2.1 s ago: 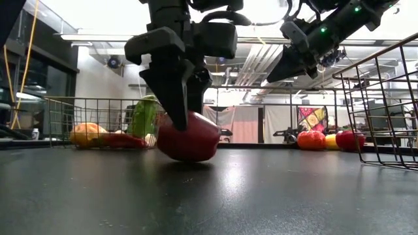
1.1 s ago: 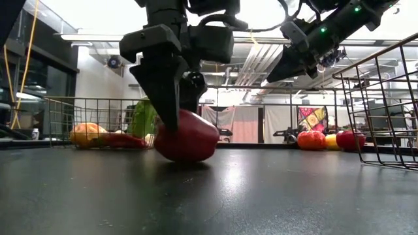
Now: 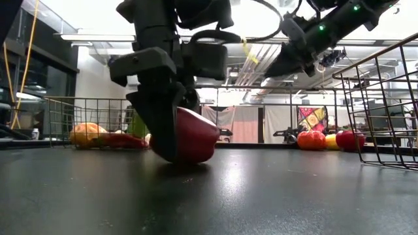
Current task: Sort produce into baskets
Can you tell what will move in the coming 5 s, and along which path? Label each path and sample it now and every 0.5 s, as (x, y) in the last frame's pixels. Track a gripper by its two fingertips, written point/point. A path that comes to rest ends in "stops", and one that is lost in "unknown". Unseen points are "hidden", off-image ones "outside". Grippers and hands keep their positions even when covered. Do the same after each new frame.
dark red apple: (187, 135) (272, 66) hidden hidden hidden hidden (326, 124) (336, 128) (380, 132) stops
wire basket: (387, 107) (387, 107) (387, 107) (385, 107) (374, 107) (364, 106) (353, 105) (355, 103) (368, 104) stops
golden yellow fruit: hidden hidden hidden hidden hidden hidden (375, 115) (375, 125) (407, 139) stops
left gripper: (172, 161)/(186, 146) (263, 90)/(272, 81) outside outside outside outside (284, 66)/(290, 58) (261, 34)/(267, 26) (209, 2)/(210, 1) (178, 6)/(178, 3) (172, 13)/(172, 9)
right gripper: (264, 75)/(266, 77) (265, 10)/(268, 12) outside outside outside outside (285, 14)/(287, 17) (287, 22)/(289, 24) (287, 41)/(296, 42) (285, 78)/(307, 94) (306, 110)/(335, 123)

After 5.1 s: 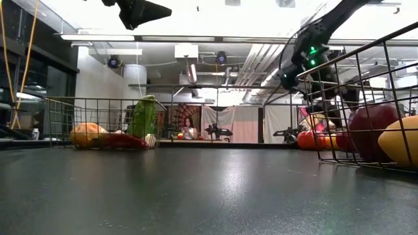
left gripper: (171, 14)/(171, 10) (171, 16)/(171, 12) (170, 19)/(170, 15) (169, 22)/(169, 18) (169, 22)/(169, 18) (169, 22)/(169, 18) stops
right gripper: (311, 116)/(341, 128) (313, 122)/(348, 129) (317, 128)/(354, 130) (320, 136)/(356, 135) (329, 142)/(362, 138) (339, 141)/(370, 136) (344, 136)/(375, 133) (347, 133)/(378, 131) (339, 131)/(376, 130) (332, 131)/(377, 128) (336, 133)/(379, 129)

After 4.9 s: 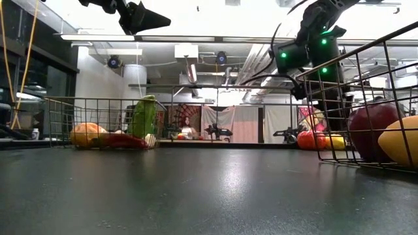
red apple with leaves: hidden hidden hidden hidden hidden hidden hidden hidden hidden (333, 75) (345, 44)
left gripper: (170, 25)/(170, 21) (170, 25)/(170, 21) (169, 27)/(169, 23) (165, 36)/(159, 8) (166, 32)/(158, 2) (168, 27)/(160, 0) (168, 27)/(160, 0) (168, 27)/(160, 0) (168, 28)/(160, 0) (166, 31)/(155, 0) (165, 33)/(151, 0)
right gripper: (336, 133)/(379, 129) (337, 132)/(377, 129) (347, 129)/(376, 128) (355, 131)/(385, 127) (352, 134)/(386, 130) (348, 136)/(385, 132) (349, 142)/(382, 136) (350, 143)/(379, 137) (341, 116)/(369, 109) (318, 82)/(348, 70) (330, 46)/(353, 45)

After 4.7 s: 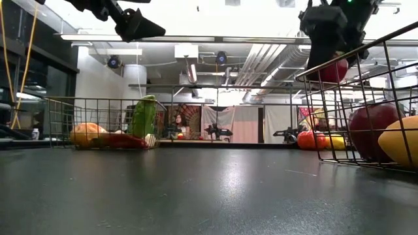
red apple with leaves: (329, 70) (355, 27) (347, 27) (358, 20) (366, 74) (370, 106) stops
left gripper: (165, 33)/(151, 0) (165, 33)/(151, 0) (167, 27)/(154, 0) (167, 28)/(154, 0) (167, 28)/(154, 0) (167, 31)/(156, 4) (167, 38)/(159, 13) (167, 45)/(162, 22) (168, 54)/(168, 32) stops
right gripper: (312, 80)/(344, 65) (342, 23)/(359, 31) (338, 25)/(348, 34) (346, 16)/(349, 47) (316, 23)/(322, 54) (301, 40)/(311, 67) (307, 71)/(325, 90) (313, 102)/(339, 113) (319, 123)/(349, 129) (317, 131)/(349, 135) (314, 134)/(349, 138)

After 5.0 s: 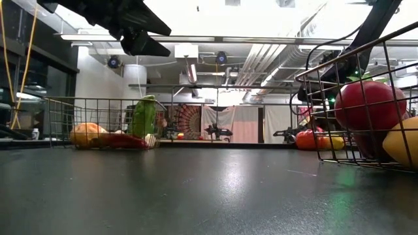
yellow lemon: (333, 142) (335, 142) (335, 142) (335, 142) (335, 142) (333, 142) (336, 125) (345, 49) (384, 10) (381, 13) (375, 18)
orange-red ribbed tomato: (310, 140) (297, 140) (285, 140) stops
right gripper: (314, 134)/(349, 138) (306, 136)/(347, 140) (315, 139)/(349, 142) (326, 141)/(349, 143) (328, 140)/(346, 143) (327, 140)/(343, 144) (323, 124)/(345, 125) (319, 37)/(330, 67) (359, 5)/(349, 43) (347, 4)/(336, 45) (331, 4)/(325, 47)

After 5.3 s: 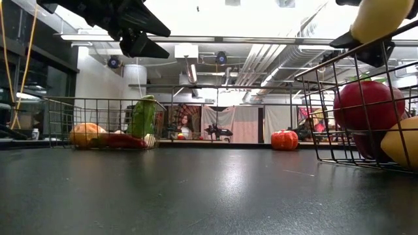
right gripper: (336, 1)/(329, 44) (338, 6)/(335, 45) (338, 8)/(336, 47) (328, 9)/(325, 51) (314, 14)/(312, 54) (299, 19)/(299, 57) (267, 64)/(284, 77) (272, 106)/(293, 116) (277, 116)/(298, 125) (259, 109)/(276, 123) (249, 100)/(266, 114)

